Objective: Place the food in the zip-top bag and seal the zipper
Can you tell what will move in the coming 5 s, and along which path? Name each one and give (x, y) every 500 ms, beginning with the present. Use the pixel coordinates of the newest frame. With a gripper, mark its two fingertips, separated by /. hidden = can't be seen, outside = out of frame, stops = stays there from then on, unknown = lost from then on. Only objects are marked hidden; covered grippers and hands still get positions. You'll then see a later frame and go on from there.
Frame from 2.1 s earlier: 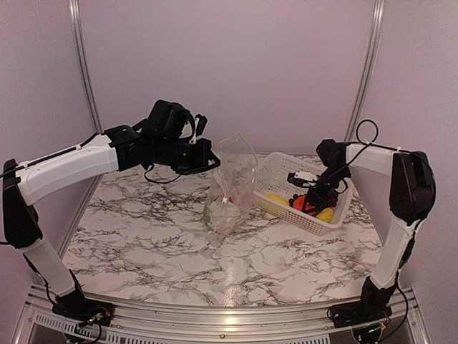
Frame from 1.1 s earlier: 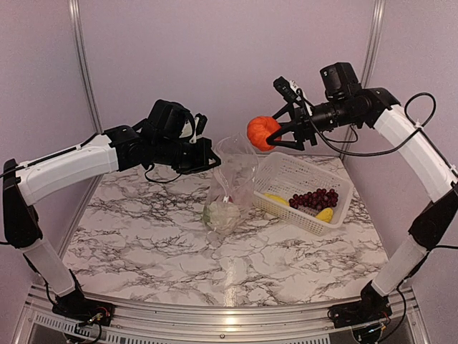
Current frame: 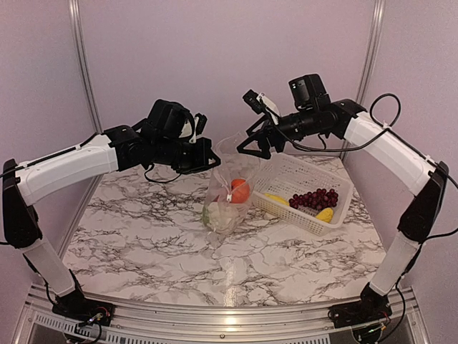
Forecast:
orange toy pumpkin: (238, 191) (223, 190) stops
smooth yellow toy fruit: (276, 201) (276, 201) (276, 201) (276, 201) (275, 199) (273, 198) (276, 187) (270, 157) (246, 135) (240, 194) (234, 205)
robot's right gripper: (238, 150)/(247, 134) (274, 127)/(285, 114) (286, 156)/(295, 145) (284, 187)/(291, 175) (282, 204)/(287, 190) (272, 210)/(276, 199) (274, 202)/(278, 196) (282, 147)/(283, 139) (248, 142)/(245, 132) (234, 154)/(233, 141) (265, 136)/(267, 125)

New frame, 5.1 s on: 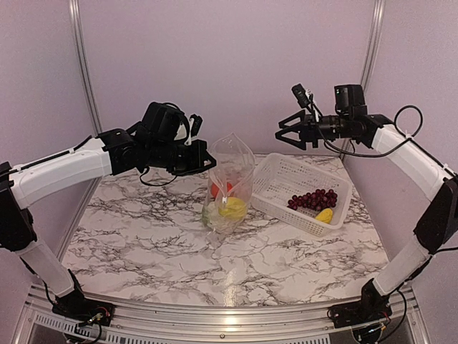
bunch of purple grapes: (313, 200) (313, 200) (313, 200) (313, 200) (313, 198) (306, 156) (287, 126) (261, 119) (241, 156) (243, 194) (243, 196)
robot's right gripper: (276, 136)/(280, 126) (305, 174)/(310, 163) (311, 198)/(316, 185) (314, 209)/(320, 193) (313, 204)/(316, 197) (309, 162)/(312, 158) (301, 110)/(302, 107) (263, 115)/(261, 114) (244, 134)/(242, 132) (242, 136)/(241, 132) (281, 123)/(285, 119)

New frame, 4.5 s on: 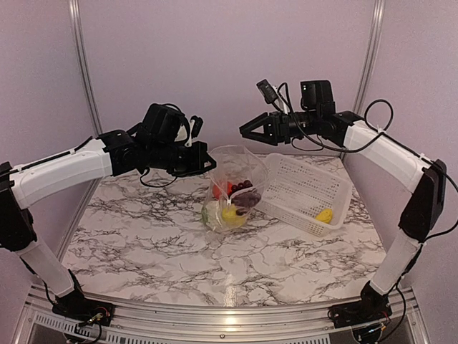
smooth yellow toy fruit: (233, 215) (233, 215) (233, 215) (233, 216) (232, 216) (231, 216) (231, 216) (231, 216) (231, 216) (229, 216) (222, 215)
yellow toy corn cob: (323, 216) (323, 216) (323, 216) (325, 217) (322, 215) (315, 197) (293, 140) (252, 147) (231, 174) (228, 181) (222, 188)
robot's left gripper: (214, 165)/(214, 165) (214, 165)/(214, 165) (214, 164)/(214, 164) (214, 166)/(214, 166) (212, 166)/(212, 166) (212, 166)/(212, 166) (211, 166)/(212, 166) (213, 165)/(213, 165) (213, 165)/(213, 165) (213, 160)/(213, 160) (216, 154)/(216, 154)
robot's right gripper: (243, 135)/(241, 131) (285, 125)/(289, 120) (315, 188)/(320, 175) (326, 219)/(324, 200) (325, 229)/(321, 214) (315, 202)/(315, 194) (296, 142)/(296, 135) (250, 143)/(247, 135) (240, 151)/(239, 137) (245, 197)/(240, 178) (239, 196)/(237, 191)

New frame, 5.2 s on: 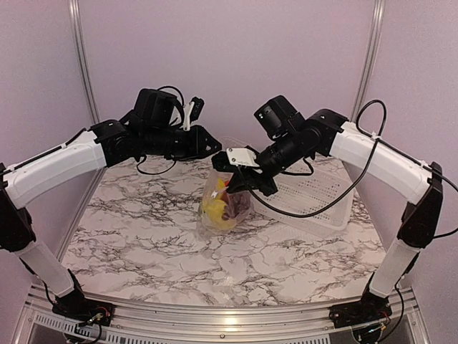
clear zip-top bag: (225, 189) (222, 194) (220, 195) (219, 195) (219, 196) (217, 197) (212, 202) (211, 203) (205, 206) (201, 202) (202, 198)
smooth yellow toy fruit: (218, 214) (214, 216) (209, 217) (209, 217) (207, 217) (205, 217) (200, 224) (200, 224) (192, 223) (189, 222) (188, 220)
bunch of purple grapes: (235, 204) (230, 204) (226, 204) (225, 205) (224, 205) (222, 205) (218, 214) (217, 214) (210, 213) (205, 212) (203, 210)
yellow toy corn cob: (218, 193) (212, 196) (207, 196) (206, 197) (205, 197) (203, 199) (198, 203) (197, 203) (191, 204) (186, 204) (183, 204)
white toy cauliflower: (213, 216) hidden hidden hidden hidden hidden (199, 234) (198, 234) (192, 236) stops
robot's left gripper: (216, 148)/(220, 147) (166, 143)/(174, 146) (183, 177)/(192, 186) (195, 173)/(201, 180) (199, 174)/(199, 174) (194, 172)/(194, 172) (192, 178)/(192, 179) (190, 179)/(190, 180) (178, 176)/(178, 176) (165, 175)/(166, 175) (162, 175)/(163, 175)
robot's right gripper: (228, 192)/(228, 192) (218, 180)/(218, 180) (211, 174)/(211, 174) (210, 174)/(210, 174) (210, 174)/(210, 174) (205, 158)/(204, 143) (190, 182)/(188, 169) (189, 176)/(189, 174) (195, 168)/(195, 166) (224, 161)/(224, 160) (249, 155)/(249, 154)

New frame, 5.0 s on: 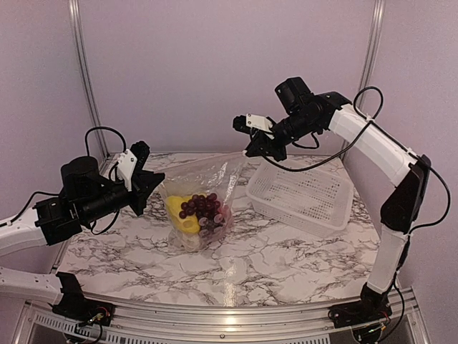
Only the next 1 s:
clear zip-top bag: (202, 199) (205, 184) (205, 183)
orange toy pumpkin: hidden (225, 199) (211, 180)
smooth yellow toy fruit: (188, 221) (192, 204) (185, 194)
bunch of purple grapes: (203, 211) (207, 196) (202, 190)
yellow toy corn cob: (183, 204) (183, 192) (192, 177)
white toy cauliflower: (189, 236) (190, 223) (178, 188)
robot's left gripper: (162, 175)/(163, 175) (165, 153)/(166, 153) (169, 157)/(172, 160)
robot's right gripper: (249, 155)/(249, 153) (248, 137)/(248, 136) (248, 158)/(249, 154)

